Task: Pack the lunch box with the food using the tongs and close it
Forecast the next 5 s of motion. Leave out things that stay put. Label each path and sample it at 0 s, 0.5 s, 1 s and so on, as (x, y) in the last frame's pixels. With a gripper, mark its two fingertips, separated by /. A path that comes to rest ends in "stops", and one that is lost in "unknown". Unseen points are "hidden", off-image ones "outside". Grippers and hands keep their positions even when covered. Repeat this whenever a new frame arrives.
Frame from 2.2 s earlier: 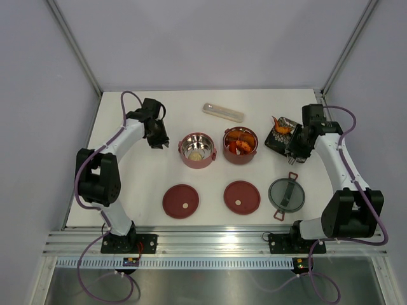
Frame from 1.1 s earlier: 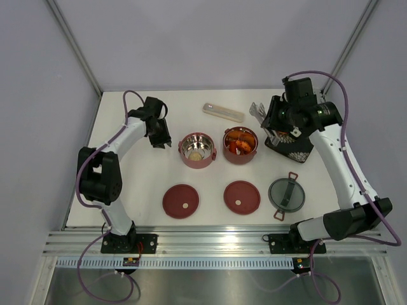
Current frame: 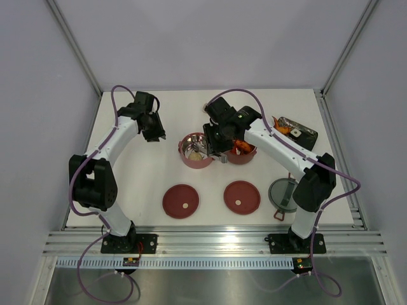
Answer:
metal tongs: (208, 152) (207, 150) (207, 148) (206, 150) (205, 150) (206, 149) (206, 148) (206, 148) (207, 147) (209, 143) (230, 121)
robot's right gripper: (209, 154)/(217, 153) (207, 153)/(218, 150) (209, 149)/(216, 148) (208, 151)/(215, 150) (205, 152)/(216, 150) (207, 149)/(214, 147) (207, 149)/(213, 147) (208, 149)/(213, 148) (208, 148)/(212, 147) (209, 146)/(213, 145) (229, 122)/(233, 122)

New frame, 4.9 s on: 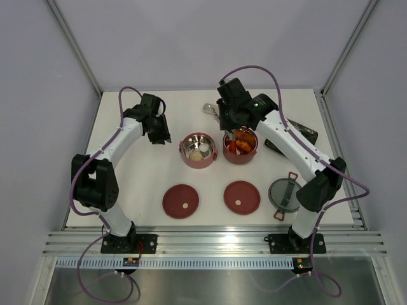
metal tongs: (223, 123) (259, 114) hidden (306, 154) (288, 154) (276, 154) (272, 153) (268, 137) (267, 112) (266, 104) (262, 108)
robot's right gripper: (222, 126)/(226, 126) (283, 123)/(287, 124) (313, 157)/(317, 160) (306, 155)/(309, 157) (281, 156)/(285, 157) (272, 168)/(276, 170) (270, 167)/(274, 169) (265, 143)/(269, 144) (266, 105)/(270, 106) (262, 110)/(265, 110) (258, 111)/(268, 112)

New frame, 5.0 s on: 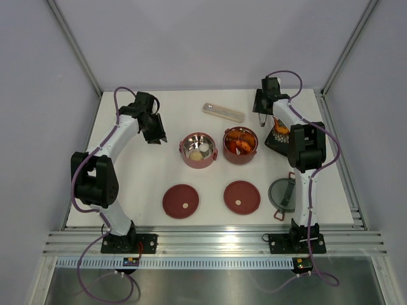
round dark red lid: (242, 197) (242, 197) (242, 197) (242, 197) (242, 197) (238, 194) (241, 169) (245, 138) (243, 136) (241, 139) (241, 139)
round dark red lid: (181, 201) (181, 201) (181, 201) (181, 201) (181, 201) (181, 201) (181, 201) (181, 201) (181, 199) (183, 195) (187, 170)
robot's left gripper: (161, 142)/(166, 141) (160, 143)/(165, 141) (154, 143)/(160, 141) (150, 139)/(156, 137) (150, 161)/(156, 160) (150, 173)/(158, 170) (149, 182)/(164, 177) (159, 193)/(174, 189) (162, 199)/(172, 197) (165, 197)/(166, 197) (167, 174)/(168, 174)
robot's right gripper: (257, 111)/(268, 112) (256, 109)/(270, 111) (266, 117)/(281, 122) (254, 190)/(266, 193) (252, 199)/(262, 202) (255, 199)/(255, 199) (259, 172)/(259, 172) (263, 138)/(263, 138) (262, 141)/(262, 141) (257, 141)/(260, 142) (251, 134)/(268, 137)

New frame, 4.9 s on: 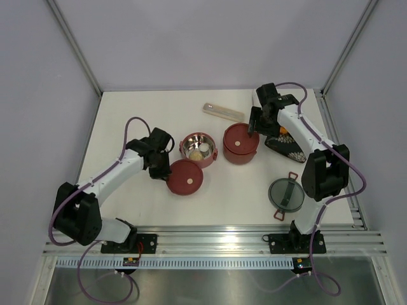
round dark red lid: (184, 177) (196, 143) (199, 144) stops
robot's left gripper: (167, 179)/(167, 179) (178, 144)/(178, 144) (183, 145)/(183, 145) (181, 147)/(183, 147) (176, 143)/(185, 142) (195, 133)/(195, 133) (198, 142)/(198, 142) stops
robot's right gripper: (251, 136)/(267, 139) (255, 129)/(273, 133) (257, 134)/(274, 138) (257, 135)/(274, 139) (256, 135)/(267, 137) (239, 130)/(242, 130) (235, 136)/(240, 137) (234, 117)/(243, 118) (234, 124)/(242, 124) (236, 117)/(245, 118) (237, 141)/(247, 141)

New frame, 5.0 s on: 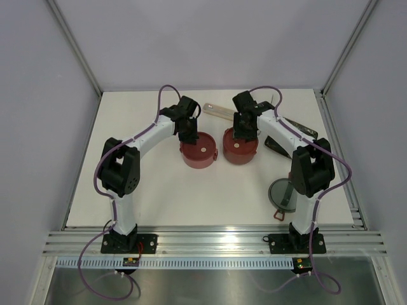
robot's left gripper: (195, 143)/(196, 143) (195, 142)/(196, 142) (195, 141)/(196, 141) (195, 141)/(196, 141) (199, 138)/(200, 138) (200, 142)/(200, 142) (194, 139)/(194, 139) (193, 148)/(193, 148) (183, 136)/(187, 136) (166, 136)/(179, 134) (177, 143)/(190, 138)
robot's right gripper: (237, 140)/(246, 141) (232, 131)/(242, 131) (234, 143)/(243, 142) (233, 133)/(244, 132) (234, 134)/(246, 133) (251, 124)/(265, 125) (264, 121)/(279, 123) (268, 141)/(282, 145) (264, 149)/(279, 153) (240, 131)/(253, 133) (211, 139)/(224, 140)

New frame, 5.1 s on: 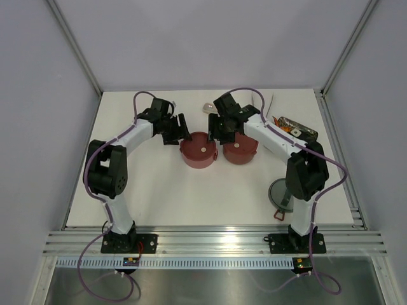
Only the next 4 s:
round dark red lid: (198, 146) (196, 148) (193, 152) (191, 153) (190, 153) (190, 153) stops
pink steel-lined lunch box bowl: (198, 151) (197, 153) (193, 156) (191, 158) (191, 158) (190, 158) (190, 158) stops
robot's left gripper: (179, 143)/(191, 139) (180, 147)/(188, 144) (173, 155)/(181, 152) (171, 157)/(180, 154) (172, 157)/(179, 154) (172, 157)/(178, 155) (171, 157)/(176, 155) (170, 158)/(177, 155) (169, 160)/(179, 156)
robot's right gripper: (208, 142)/(220, 143) (208, 148)/(219, 149) (207, 148)/(218, 149) (205, 150)/(215, 151) (203, 151)/(210, 152) (204, 151)/(209, 152) (205, 151)/(208, 152) (203, 151)/(208, 152) (200, 151)/(206, 152)

